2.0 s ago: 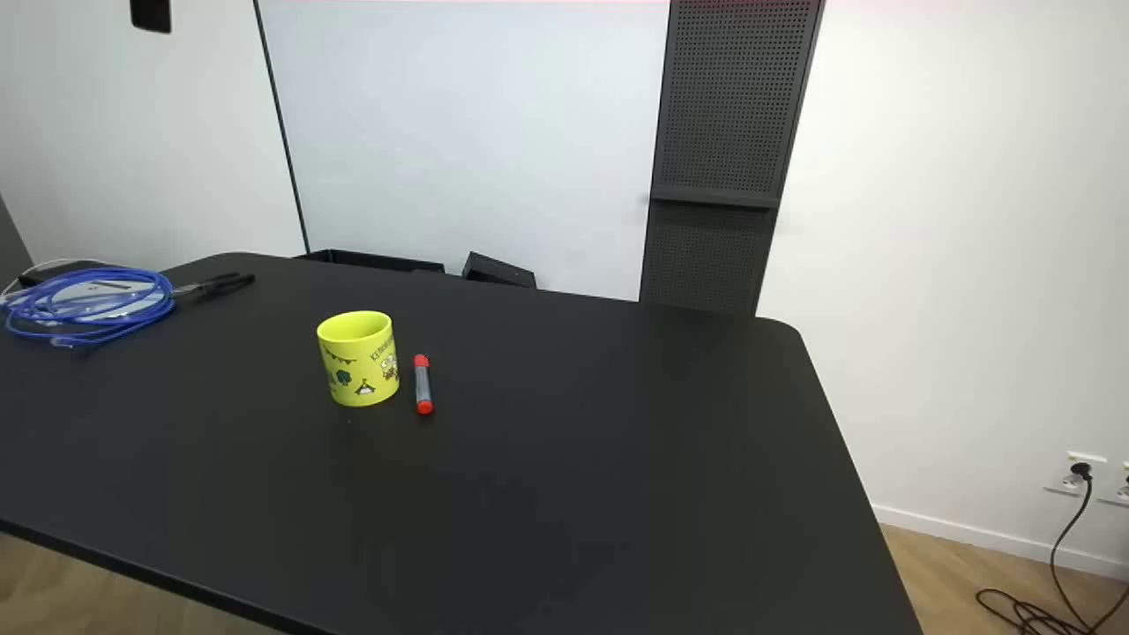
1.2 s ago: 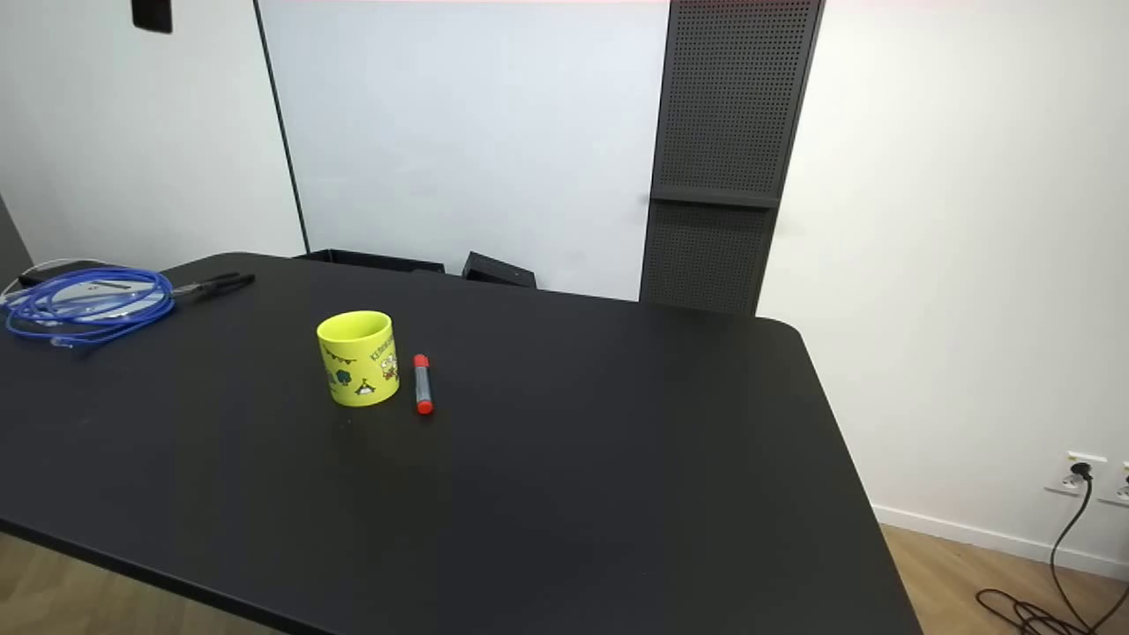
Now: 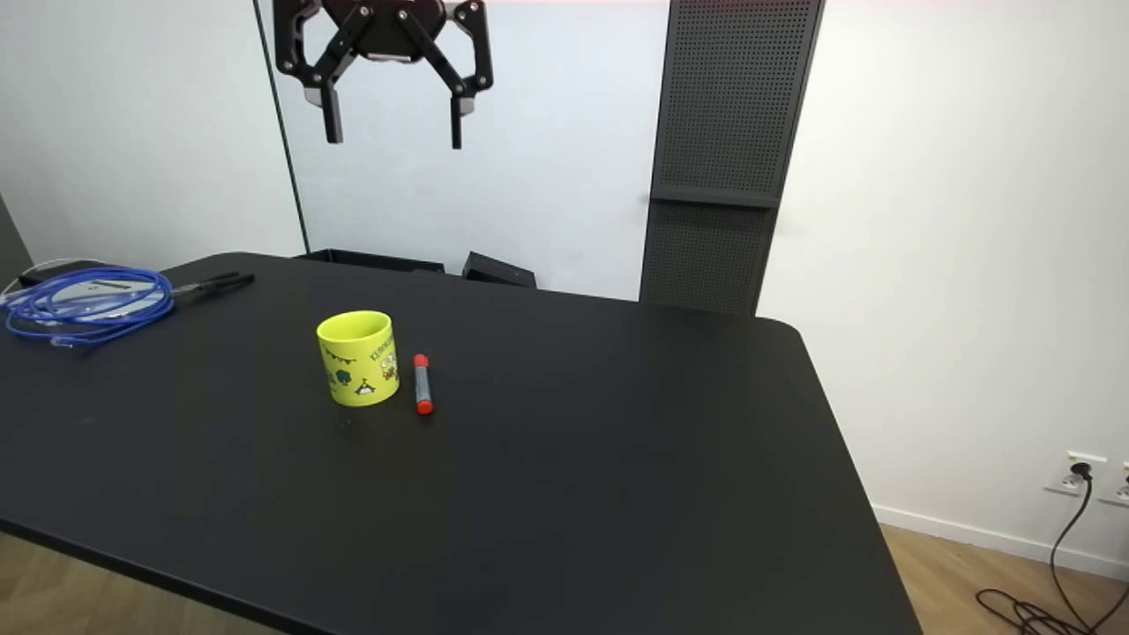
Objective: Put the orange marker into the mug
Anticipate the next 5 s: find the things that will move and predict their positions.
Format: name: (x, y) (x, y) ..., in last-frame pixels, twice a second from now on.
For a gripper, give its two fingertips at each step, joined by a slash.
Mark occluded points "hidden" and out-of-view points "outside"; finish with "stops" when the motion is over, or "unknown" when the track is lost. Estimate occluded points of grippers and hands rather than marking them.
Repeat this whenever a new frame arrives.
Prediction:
gripper: (454, 147)/(343, 142) (465, 156)/(362, 157) (472, 198)/(396, 215) (447, 251)/(376, 265) (443, 267)/(370, 281) (446, 298)/(370, 311) (449, 327)/(370, 338) (468, 345)/(388, 359) (484, 370)/(407, 388) (477, 360)/(406, 375) (471, 371)/(403, 385)

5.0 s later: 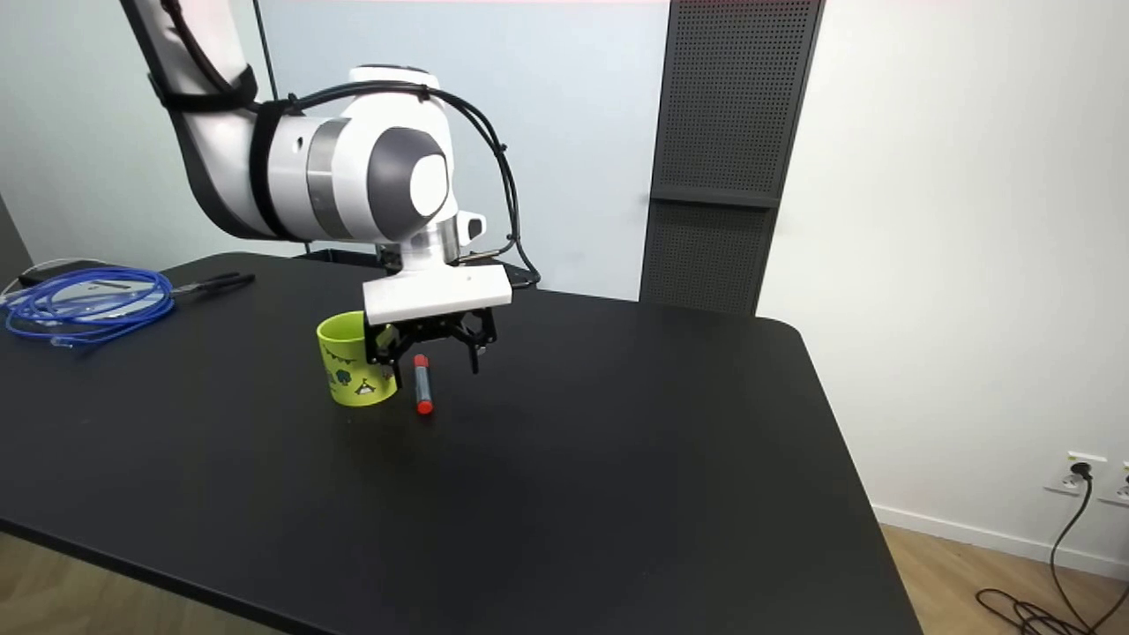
orange marker: (423, 385) (423, 385) (425, 383) (427, 381) (429, 342) (402, 283) (378, 278) (356, 278) (355, 295) (354, 305) (352, 309)
gripper: (471, 371)/(403, 385) (465, 379)/(397, 393) (451, 393)/(404, 402) (435, 396)/(419, 398) (440, 358)/(424, 361) (417, 290)/(399, 292) (380, 269)/(360, 269) (366, 286)/(346, 285) (364, 300)/(344, 299) (360, 306)/(340, 305) (357, 310)/(338, 308)

